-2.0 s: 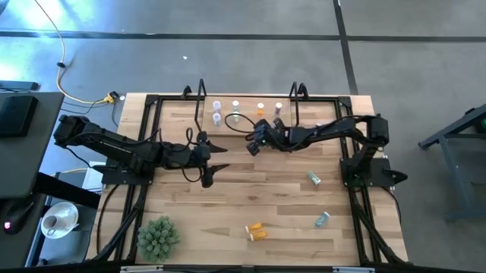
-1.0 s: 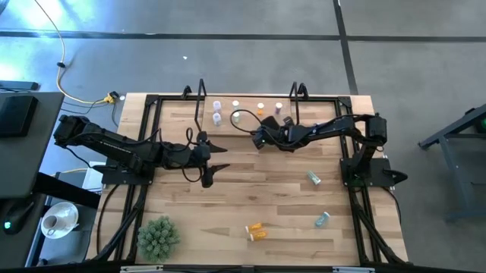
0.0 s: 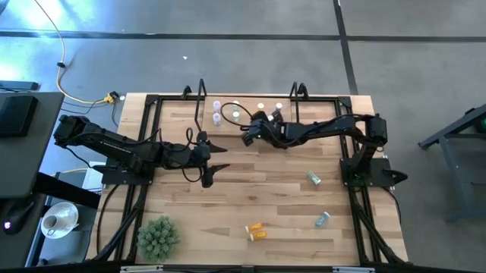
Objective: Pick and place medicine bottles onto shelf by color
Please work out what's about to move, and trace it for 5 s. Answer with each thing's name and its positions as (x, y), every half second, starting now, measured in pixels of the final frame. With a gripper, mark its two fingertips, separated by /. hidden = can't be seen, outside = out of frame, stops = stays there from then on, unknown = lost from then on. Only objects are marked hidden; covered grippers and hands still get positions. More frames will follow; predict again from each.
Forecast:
robot's right gripper: (252, 121)/(252, 121) (260, 124)/(260, 124) (262, 122)/(262, 122) (266, 121)/(266, 121) (268, 123)/(268, 123) (267, 120)/(267, 120) (271, 120)/(271, 120) (274, 121)/(274, 121) (263, 125)/(263, 125) (269, 134)/(269, 134) (286, 155)/(286, 155)

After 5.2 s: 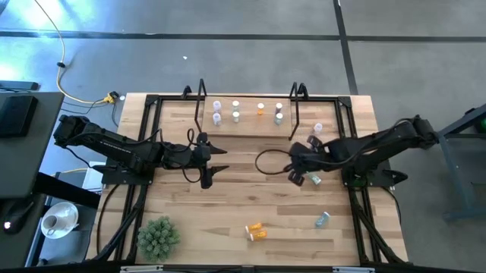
robot's right gripper: (291, 159)/(291, 159) (305, 152)/(305, 152) (316, 125)/(316, 125) (315, 107)/(316, 107) (322, 98)/(328, 97) (317, 111)/(324, 111) (325, 117)/(331, 117) (322, 121)/(329, 121) (316, 123)/(324, 123) (315, 125)/(324, 125) (314, 127)/(323, 127)

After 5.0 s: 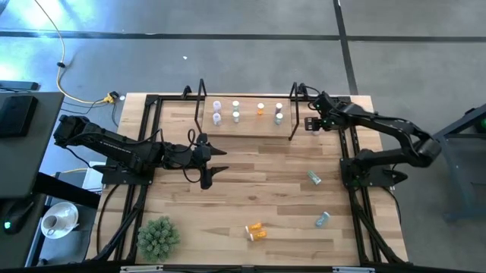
purple medicine bottle: (317, 129) (317, 129) hidden hidden (290, 104) (274, 123) (257, 142) (248, 154) hidden hidden hidden
robot's left gripper: (227, 154)/(229, 167) (227, 154)/(229, 167) (227, 154)/(229, 167) (227, 154)/(229, 167) (227, 154)/(229, 167) (227, 154)/(229, 167) (224, 156)/(226, 168) (222, 158)/(223, 170) (222, 160)/(223, 172) (221, 164)/(222, 176) (216, 161)/(219, 171)
robot's right gripper: (314, 127)/(323, 127) (316, 128)/(321, 128) (322, 124)/(327, 123) (322, 106)/(327, 105) (292, 105)/(297, 102) (266, 128)/(269, 124) (250, 146)/(253, 142) (247, 163)/(250, 158) (250, 170)/(252, 165) (252, 169)/(254, 164) (252, 173)/(254, 168)

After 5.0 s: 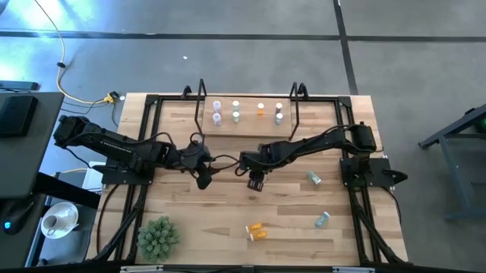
robot's left gripper: (216, 161)/(219, 171) (214, 164)/(218, 174) (214, 164)/(218, 174) (217, 162)/(220, 173) (225, 158)/(227, 170) (237, 159)/(238, 172) (249, 160)/(250, 172) (255, 162)/(257, 173) stops
robot's right gripper: (252, 173)/(254, 168) (253, 173)/(255, 167) (253, 175)/(256, 166) (248, 176)/(249, 166) (260, 173)/(260, 163) (272, 171)/(274, 161) (279, 170)/(282, 161) stops

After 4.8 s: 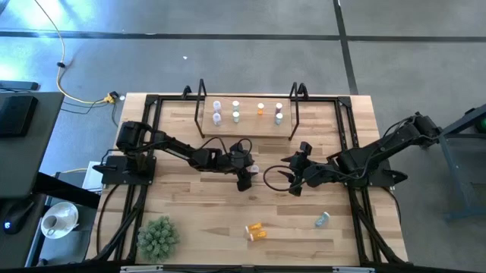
purple medicine bottle: (254, 171) (254, 171) (254, 169) (235, 150) (225, 141) (218, 134) (216, 129) stops
robot's left gripper: (254, 162)/(257, 173) (255, 163)/(257, 172) (255, 164)/(256, 170) (235, 146)/(239, 150) (219, 137)/(224, 139) (215, 130)/(221, 132) (213, 125)/(218, 127) (213, 124)/(219, 126) stops

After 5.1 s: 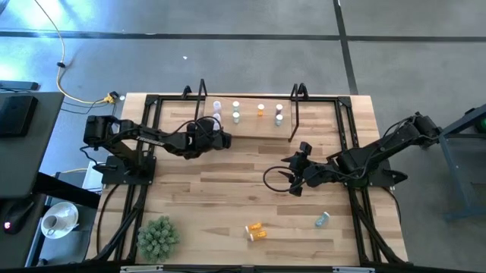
orange medicine bottle: (254, 227) (254, 227) (254, 227) (254, 227) (254, 227) (254, 227) (254, 227) (254, 227) (254, 227) (253, 223) (250, 215)
robot's left gripper: (213, 125)/(222, 127) (215, 122)/(224, 125) (217, 121)/(226, 125) (232, 132)/(239, 141) (221, 165)/(225, 176) (216, 176)/(219, 186) (217, 178)/(220, 188) (217, 178)/(220, 188) (217, 178)/(220, 188) (217, 177)/(220, 187) (225, 171)/(227, 182)
robot's right gripper: (278, 171)/(281, 161) (278, 171)/(281, 161) (278, 171)/(281, 161) (277, 176)/(279, 166) (268, 188)/(268, 178) (263, 204)/(261, 193) (262, 227)/(259, 217) (259, 233)/(256, 223) (259, 232)/(256, 223) (257, 226)/(256, 222) (256, 207)/(255, 202)

